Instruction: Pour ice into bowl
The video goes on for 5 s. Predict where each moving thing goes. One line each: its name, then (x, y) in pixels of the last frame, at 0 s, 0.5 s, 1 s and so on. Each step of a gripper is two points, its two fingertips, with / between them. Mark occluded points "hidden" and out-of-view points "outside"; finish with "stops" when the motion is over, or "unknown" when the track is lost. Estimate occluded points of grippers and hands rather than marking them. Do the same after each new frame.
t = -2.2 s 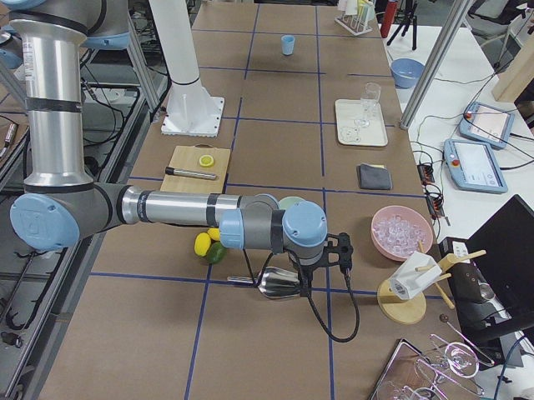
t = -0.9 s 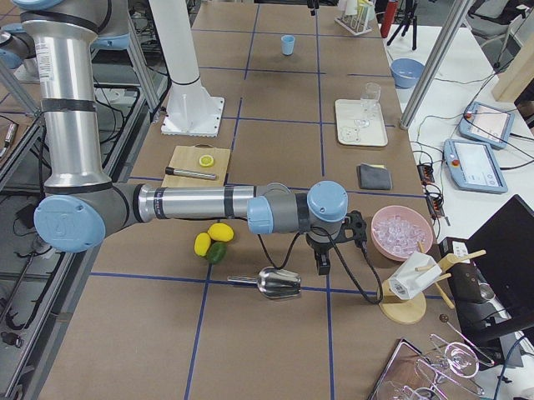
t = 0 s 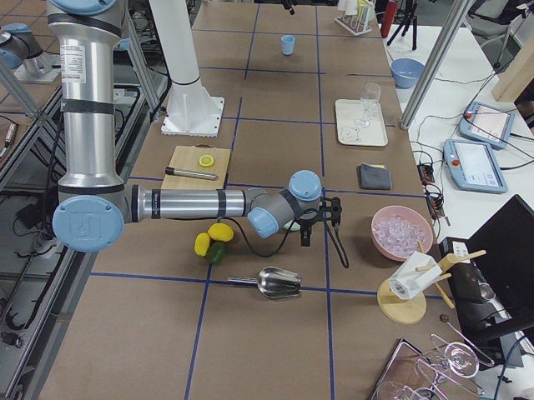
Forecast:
light green bowl: (291, 219) (292, 215) (292, 212) (293, 203) (296, 160) (299, 116) (297, 93) (290, 88) (283, 84) (285, 87) (288, 91)
robot's left gripper: (296, 6)/(293, 14) (294, 3)/(291, 12) (294, 4)/(291, 13) (291, 11)/(289, 20) (284, 19)/(283, 28) (277, 36)/(277, 44) (281, 41)/(281, 49) (283, 40)/(283, 48) (283, 40)/(284, 48) (284, 40)/(285, 48) (287, 40)/(288, 48)
robot's right gripper: (307, 217)/(306, 241) (296, 216)/(296, 238) (291, 224)/(291, 234) (289, 215)/(289, 217) (298, 172)/(298, 173) (298, 120)/(298, 121) (288, 99)/(288, 100) (283, 94)/(283, 95) (279, 92)/(279, 93) (282, 97)/(282, 98) (286, 101)/(286, 102)

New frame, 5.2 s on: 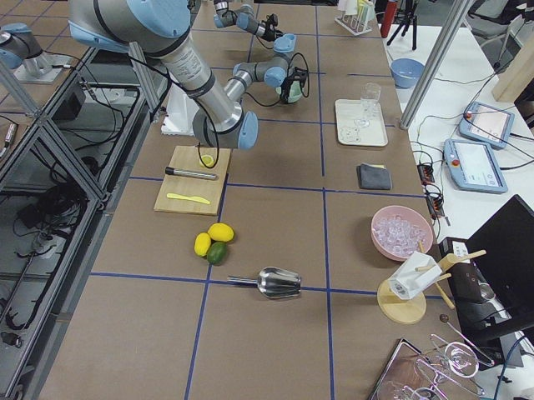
light blue cup: (289, 43) (295, 42) (301, 40) (307, 39) (307, 45) (300, 47) (295, 49) hidden hidden (291, 59) (293, 58)
robot's left gripper: (289, 40)/(290, 48) (294, 38)/(295, 45) (306, 32)/(305, 40) (311, 36)/(309, 44) (312, 42)/(309, 52) (302, 46)/(299, 56) (299, 47)/(296, 58) (299, 56)/(295, 69) (293, 62)/(289, 75) (294, 59)/(290, 71) (297, 56)/(293, 67)
robot's right gripper: (287, 99)/(286, 103) (290, 92)/(286, 105) (297, 88)/(292, 102) (297, 107)/(292, 123) (296, 114)/(292, 131) stops

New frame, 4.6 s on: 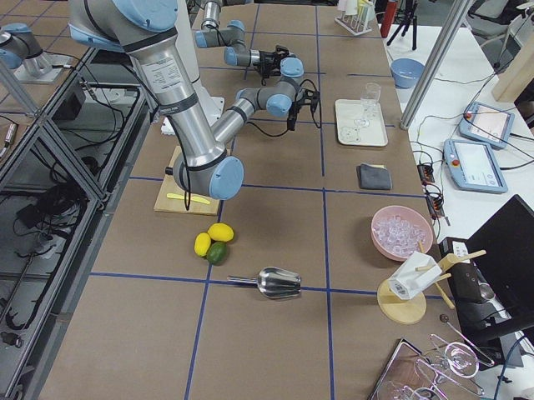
light blue cup: (291, 59) (293, 57) (295, 56) (296, 54) (296, 52) (295, 48) (293, 48) (291, 49) (291, 45) (294, 38) (295, 35)
robot's left gripper: (295, 58)/(291, 69) (297, 56)/(294, 67) (299, 56)/(296, 64) (300, 56)/(297, 63) (300, 56)/(297, 62) (300, 52)/(297, 60) (300, 42)/(297, 52) (297, 45)/(293, 57) (301, 41)/(295, 53) (299, 35)/(293, 45) (297, 28)/(293, 35)
robot's right gripper: (296, 113)/(292, 130) (297, 112)/(293, 129) (297, 112)/(293, 129) (297, 113)/(293, 129) (297, 112)/(293, 129) (297, 112)/(293, 128) (297, 112)/(292, 128) (297, 112)/(292, 128) (297, 111)/(292, 127) (297, 110)/(292, 126) (296, 101)/(292, 117)

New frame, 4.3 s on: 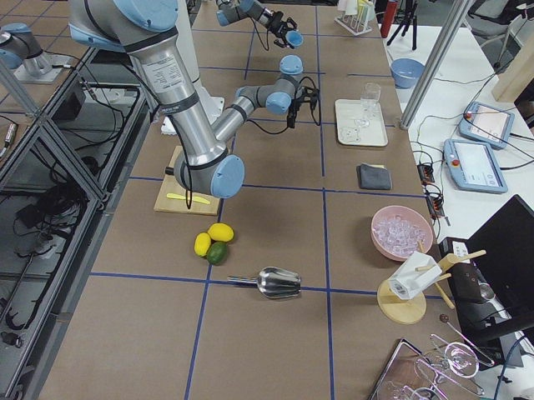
light green bowl: hidden hidden hidden (290, 93) (290, 93) (290, 88) (294, 84) (299, 81) (299, 92) (300, 104) (300, 120)
robot's left gripper: (301, 37)/(294, 48) (297, 30)/(292, 38) (298, 26)/(296, 31) (300, 29)/(300, 34) (300, 33)/(300, 39) (299, 36)/(299, 42) (296, 40)/(295, 46) (294, 40)/(293, 48) (293, 38)/(291, 47) (293, 29)/(290, 38) (302, 18)/(298, 28)
robot's right gripper: (297, 111)/(292, 127) (296, 105)/(293, 121) (293, 94)/(290, 109) (288, 91)/(284, 104) (287, 97)/(285, 106) (287, 98)/(287, 98) (292, 91)/(292, 92) (297, 90)/(297, 90) (299, 95)/(299, 96) (299, 107)/(299, 108) (300, 129)/(300, 130)

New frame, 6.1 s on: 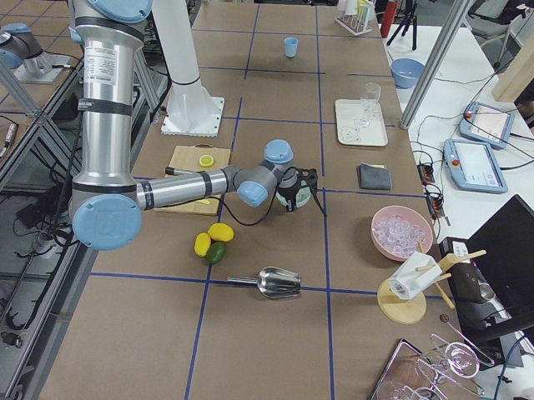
light green bowl: (294, 195) (288, 212) (284, 225) (285, 226) hidden hidden hidden hidden hidden hidden hidden
robot's left gripper: outside/(313, 6) outside/(315, 3) outside/(315, 3) outside/(317, 5) outside/(317, 0) outside outside outside outside stops
robot's right gripper: (294, 207)/(294, 208) (284, 232)/(284, 233) (284, 229)/(282, 238) (287, 230)/(285, 254) (298, 252)/(302, 279) (300, 251)/(305, 281) (306, 246)/(310, 276) (308, 244)/(310, 274) (304, 246)/(305, 277) stops

